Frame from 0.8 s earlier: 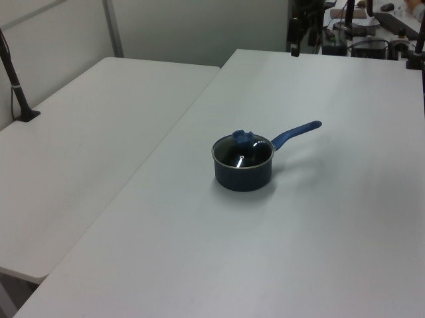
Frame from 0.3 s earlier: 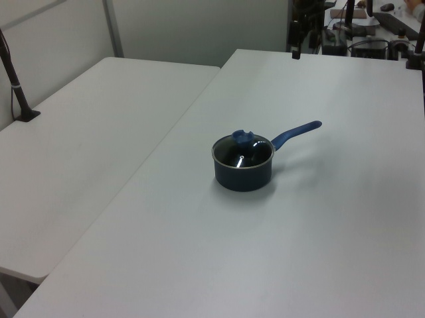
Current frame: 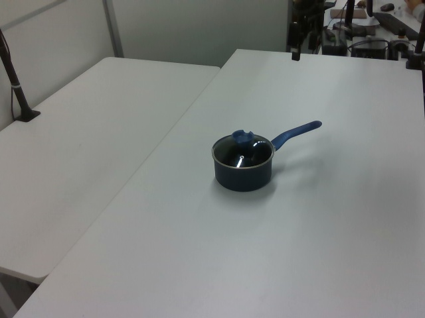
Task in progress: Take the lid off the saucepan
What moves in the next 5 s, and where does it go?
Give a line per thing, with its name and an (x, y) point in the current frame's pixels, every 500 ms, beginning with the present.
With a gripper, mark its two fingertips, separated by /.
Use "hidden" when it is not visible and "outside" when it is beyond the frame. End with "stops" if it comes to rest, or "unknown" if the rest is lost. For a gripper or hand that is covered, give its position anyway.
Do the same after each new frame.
glass lid with blue knob: (243, 150) (243, 150) (243, 150) (243, 150) (243, 150) (243, 149) (245, 130) (267, 105) (280, 108) (285, 116) (284, 119)
gripper: (311, 51)/(296, 61) (288, 75)/(274, 87) (257, 116)/(242, 129) (249, 126)/(235, 141) (248, 133)/(236, 146) (246, 136)/(238, 146) (247, 118)/(238, 127) (270, 90)/(262, 97) (291, 93)/(284, 100) (289, 107)/(281, 114) (291, 103)/(279, 114)

